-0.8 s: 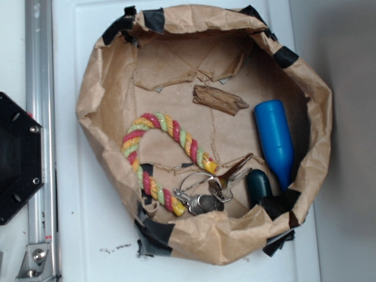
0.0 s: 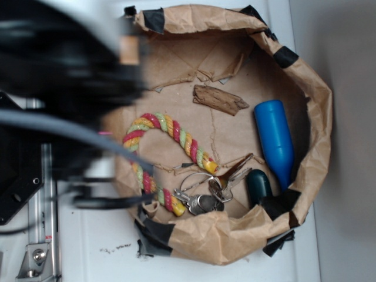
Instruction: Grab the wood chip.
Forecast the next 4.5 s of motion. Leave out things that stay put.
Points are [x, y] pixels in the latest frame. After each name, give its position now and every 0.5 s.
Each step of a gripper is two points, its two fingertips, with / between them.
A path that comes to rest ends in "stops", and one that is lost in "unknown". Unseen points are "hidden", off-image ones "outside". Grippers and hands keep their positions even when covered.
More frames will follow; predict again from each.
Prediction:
brown wood chip: [220, 100] [220, 100] hidden hidden hidden hidden [222, 98] hidden hidden [196, 112]
robot's right gripper: [117, 48]/[117, 126] [221, 52]/[212, 108] [206, 67]/[195, 115] [206, 67]/[195, 114] [211, 60]/[202, 107] [214, 53]/[211, 101] [233, 64]/[228, 104] [227, 75]/[224, 100] [226, 75]/[224, 100] [200, 80]/[198, 110]

